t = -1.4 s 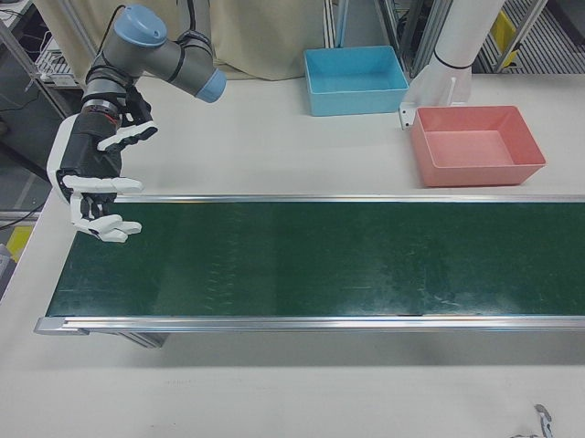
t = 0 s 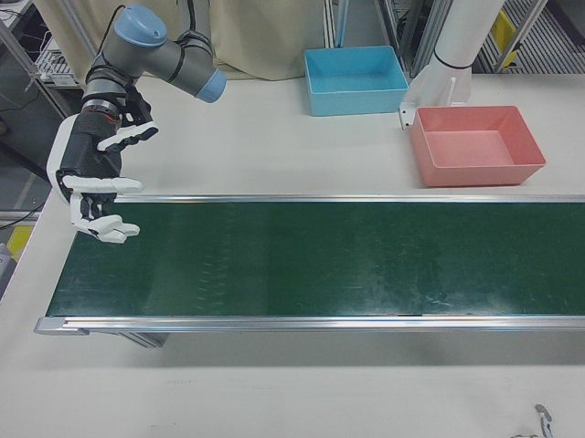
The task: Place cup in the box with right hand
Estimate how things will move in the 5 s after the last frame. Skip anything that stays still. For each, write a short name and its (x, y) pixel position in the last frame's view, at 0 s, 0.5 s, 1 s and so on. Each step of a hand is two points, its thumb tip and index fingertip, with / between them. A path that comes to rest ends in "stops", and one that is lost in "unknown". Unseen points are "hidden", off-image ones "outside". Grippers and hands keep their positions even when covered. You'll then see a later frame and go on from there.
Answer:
five-fingered robot hand: (157, 129)/(143, 186) (157, 129)/(143, 186) (157, 129)/(143, 186) (157, 131)/(143, 186) (158, 133)/(143, 185) (158, 135)/(144, 184) (157, 147)/(144, 184) (156, 151)/(143, 185) (159, 127)/(143, 187) stops

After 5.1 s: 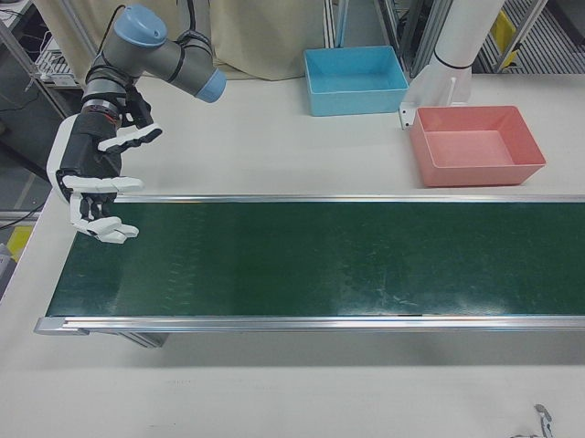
five-fingered robot hand: (161, 130)/(144, 184) (160, 130)/(144, 185) (157, 125)/(143, 185) stops

